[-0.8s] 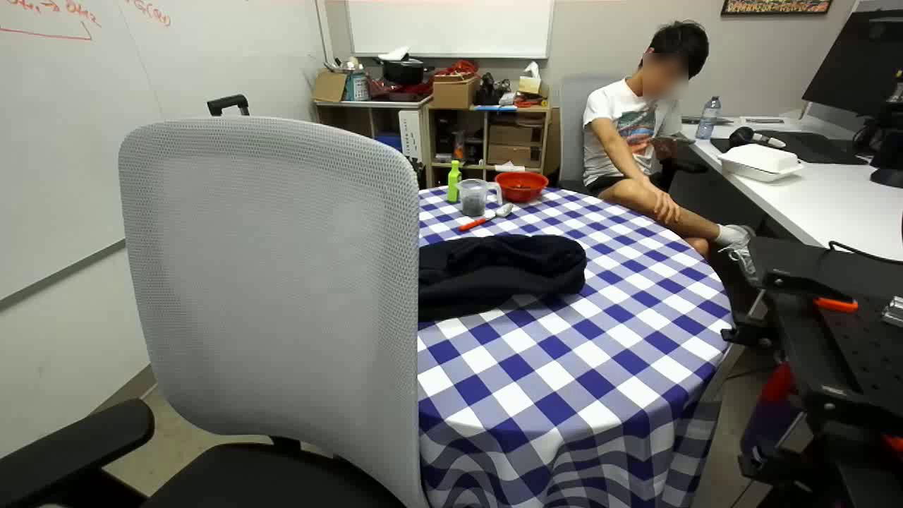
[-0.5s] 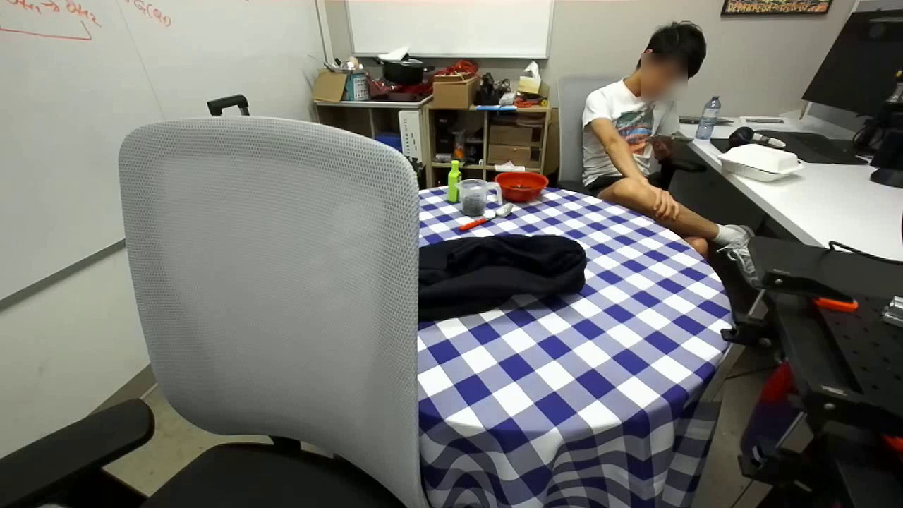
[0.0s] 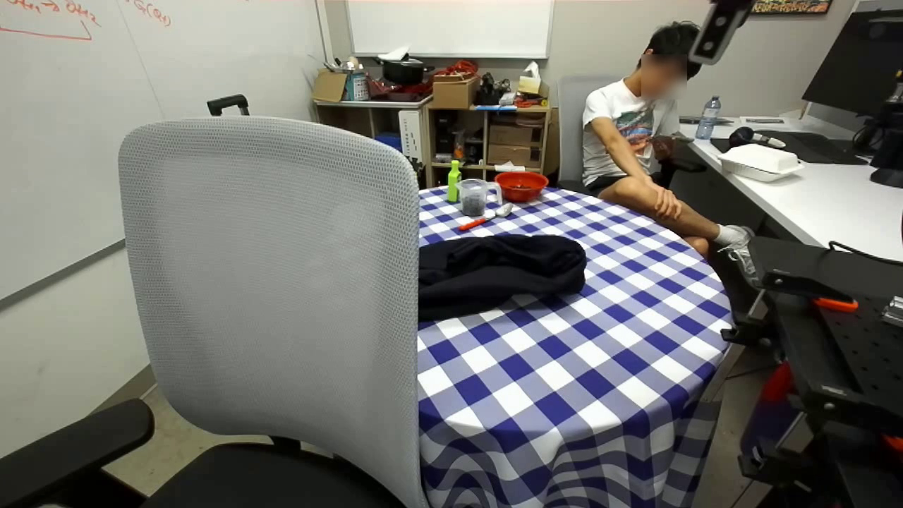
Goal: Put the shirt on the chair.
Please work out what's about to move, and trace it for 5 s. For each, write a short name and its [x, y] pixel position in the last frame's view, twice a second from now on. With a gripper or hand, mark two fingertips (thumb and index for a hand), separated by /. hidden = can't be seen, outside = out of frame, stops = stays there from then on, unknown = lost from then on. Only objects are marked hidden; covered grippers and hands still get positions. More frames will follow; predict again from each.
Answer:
white takeout container: [761, 162] [761, 162] [770, 162] [781, 161] [792, 161] [797, 171] stops
human hand on the left: [674, 202]/[679, 217] [676, 200]/[680, 216] [733, 182]/[741, 191] [794, 163]/[806, 164] [855, 144]/[871, 137] [806, 168]/[820, 179] [747, 152]/[757, 159] [735, 137]/[743, 144] [753, 135]/[761, 140] [756, 135]/[764, 140] [749, 134]/[756, 139]
human hand on the right: [666, 140]/[672, 152] [667, 140]/[673, 152] [713, 138]/[721, 148] [761, 137]/[772, 143] [810, 135]/[823, 138] [799, 157]/[818, 156] [719, 159]/[728, 164] [686, 159]/[691, 168] outside outside outside
gripper: [722, 23]/[696, 58] [665, 54]/[635, 93] [662, 58]/[633, 97] [637, 56]/[600, 104] [576, 102]/[540, 144] [529, 142]/[501, 180] [493, 165]/[481, 208] [466, 183]/[463, 226] [465, 209]/[465, 251] [467, 225]/[468, 266] [468, 236]/[468, 269]

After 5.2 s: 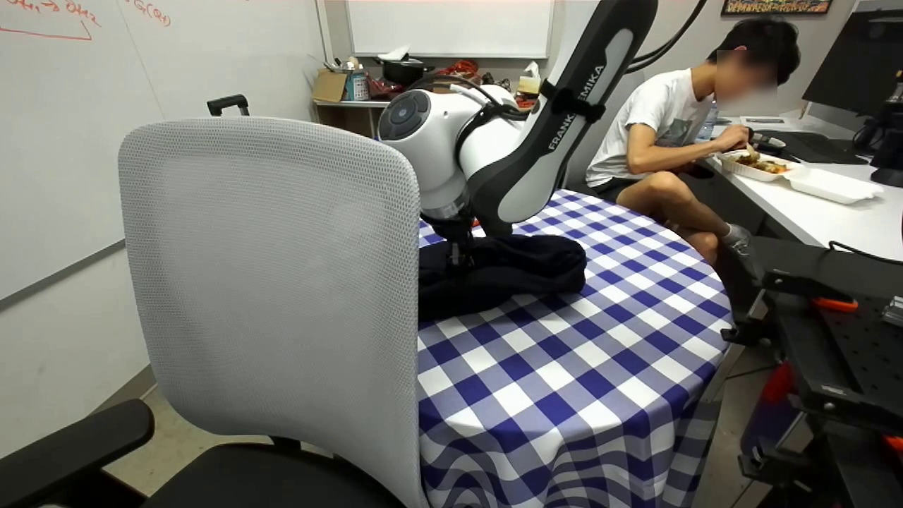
black shirt with white lettering: [483, 275] [482, 275] [475, 268] [440, 237] [398, 188] [349, 140] [293, 93] [233, 52] [156, 101] [218, 173] [262, 226]
human hand on the left: [742, 133]/[749, 138] [745, 131]/[754, 135] [740, 127]/[750, 130] [748, 140]/[758, 143] [749, 141]/[758, 145] [747, 142]/[755, 148] [741, 144]/[749, 150] [738, 145]/[745, 152] [754, 137]/[762, 143] [756, 137]/[764, 143] [762, 139]/[771, 145]
gripper: [468, 242]/[468, 266] [468, 253]/[468, 254] [453, 217]/[452, 218] [408, 121]/[407, 122] [360, 14]/[359, 14] outside outside outside outside outside outside

